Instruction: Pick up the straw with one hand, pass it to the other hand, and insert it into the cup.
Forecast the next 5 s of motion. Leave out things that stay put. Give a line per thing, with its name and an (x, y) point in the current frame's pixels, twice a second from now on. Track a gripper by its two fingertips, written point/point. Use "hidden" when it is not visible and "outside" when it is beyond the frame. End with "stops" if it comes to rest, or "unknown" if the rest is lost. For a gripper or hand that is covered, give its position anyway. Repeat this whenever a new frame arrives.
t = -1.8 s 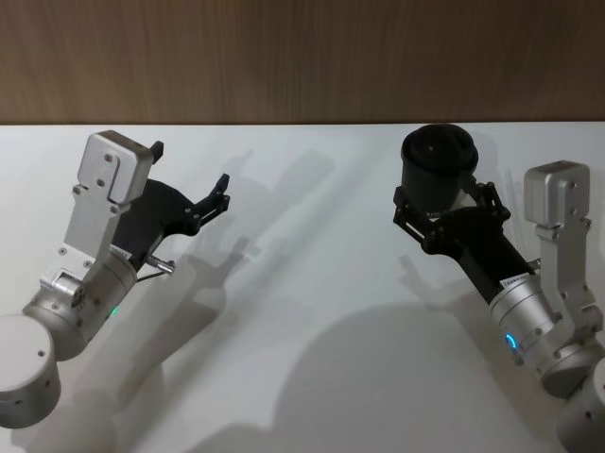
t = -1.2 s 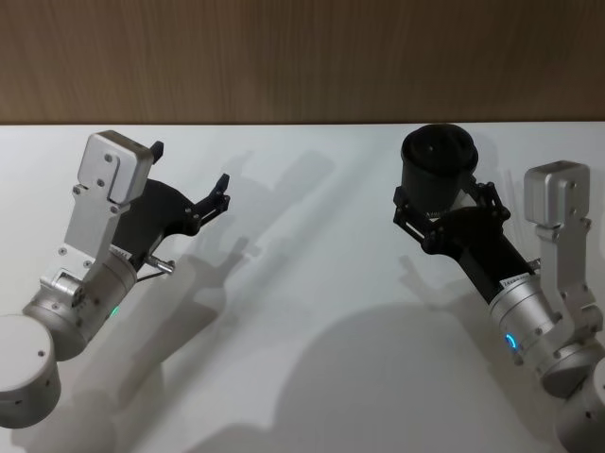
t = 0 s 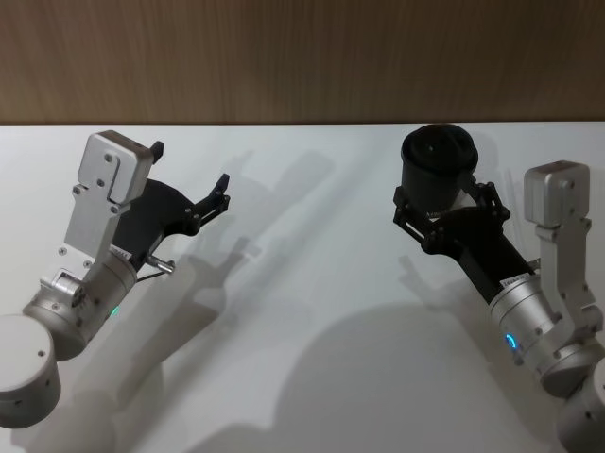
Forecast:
robot's right gripper: (401, 191)/(464, 174) (425, 191)/(488, 174) (462, 200)/(525, 185) (487, 212)/(550, 201) (495, 230)/(559, 221) (495, 243)/(557, 233) (495, 251)/(555, 241) (497, 253)/(557, 243) (494, 256)/(552, 246) (492, 257)/(547, 248) (503, 255)/(534, 250)

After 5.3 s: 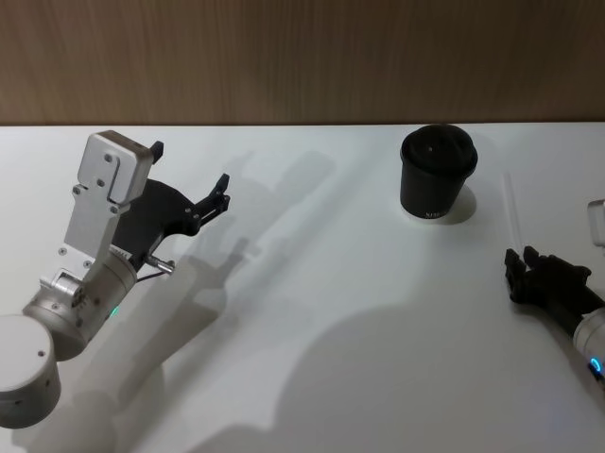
white straw: (515, 233) (501, 231) (515, 211) (527, 172) (515, 140) (483, 123) (455, 108) (424, 99) (395, 95) (382, 93) (377, 93)
robot's left gripper: (160, 145)/(223, 178) (160, 145)/(223, 178) (160, 145)/(223, 178) (160, 145)/(223, 178) (160, 145)/(223, 178) (160, 145)/(223, 178) (160, 145)/(223, 178) (160, 145)/(223, 178) (160, 145)/(223, 178) (163, 135)/(227, 169) (180, 101)/(244, 134)
robot's right gripper: (511, 255)/(527, 252) (519, 255)/(521, 255) (531, 239)/(533, 239) (550, 199)/(552, 199) (542, 169)/(544, 167) (513, 155)/(515, 153) (492, 143)/(494, 141) (466, 137)/(468, 135) (439, 136)/(442, 133) (430, 136)/(432, 133) (427, 136)/(429, 134)

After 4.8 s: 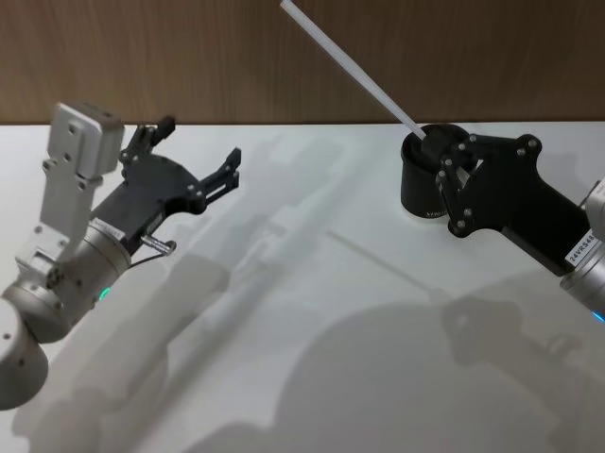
robot's left gripper: (173, 117)/(237, 151) (194, 81)/(256, 112) (225, 71)/(277, 90) (254, 76)/(292, 76) (291, 77)/(314, 66) (309, 60)/(324, 44) (318, 46)/(330, 25) (323, 42)/(337, 19) (326, 34)/(343, 10) (332, 27)/(344, 10) (333, 24)/(337, 19)

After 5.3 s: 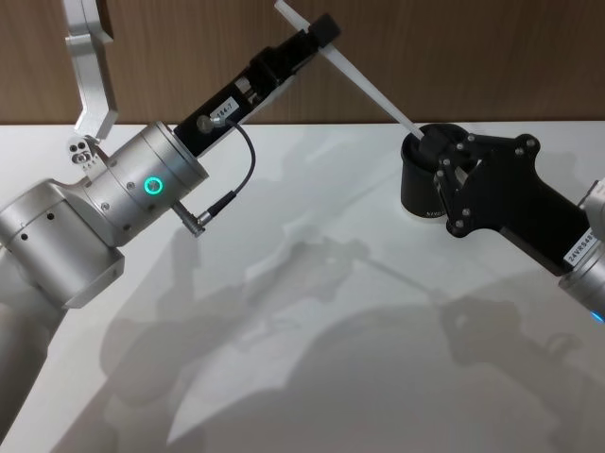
white straw: (373, 93) (373, 93) (372, 92) (372, 87) (379, 77) (391, 70) (386, 50) (399, 46) (416, 46) (429, 46) (430, 53)
robot's left gripper: (332, 24)/(333, 23) (332, 24)/(332, 23) (332, 24)/(332, 23) (330, 17)/(331, 16) (351, 4)/(353, 3) outside outside outside outside outside (446, 6)/(449, 8)
robot's right gripper: (426, 136)/(428, 133) (424, 137)/(428, 132) (407, 147)/(437, 114) (393, 164)/(452, 98) stops

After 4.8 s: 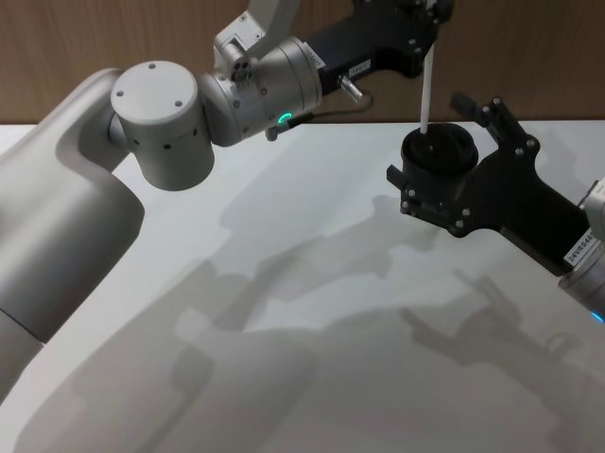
white straw: (429, 49) (430, 59) (432, 65) (434, 83) (430, 107) (423, 137) (421, 148) stops
robot's left gripper: (446, 1)/(448, 3) (447, 11)/(450, 13) (449, 18)/(451, 20) (453, 32)/(455, 34) (447, 55)/(450, 57) (441, 63)/(452, 72) (430, 56)/(464, 85) (411, 48)/(460, 89) (383, 43)/(435, 84) (368, 37)/(421, 79) (352, 27)/(408, 71)
robot's right gripper: (391, 167)/(455, 96) (391, 167)/(455, 96) (391, 167)/(455, 96) (391, 167)/(455, 96) (391, 167)/(455, 96) (391, 167)/(455, 96) (391, 167)/(455, 96) (395, 148)/(462, 78) (414, 67)/(494, 4) (429, 3)/outside (398, 26)/outside

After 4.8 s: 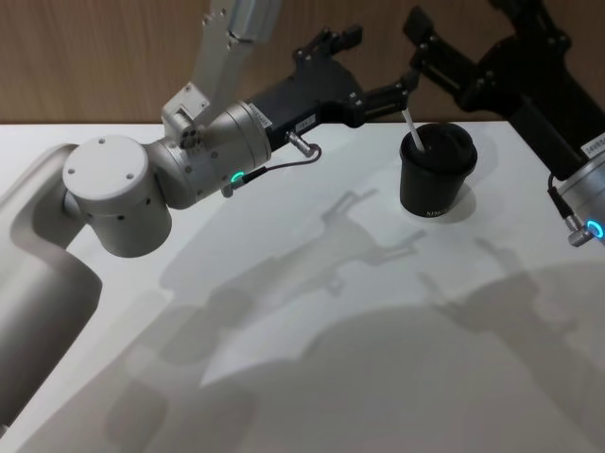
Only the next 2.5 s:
robot's left gripper: (360, 30)/(415, 74) (336, 30)/(393, 75) (316, 34)/(373, 79) (304, 32)/(363, 77) (297, 36)/(357, 79) (292, 32)/(352, 75)
robot's right gripper: (414, 13)/outside (386, 30)/outside (381, 27)/outside (388, 25)/outside (392, 42)/(468, 12) (393, 63)/(467, 32)

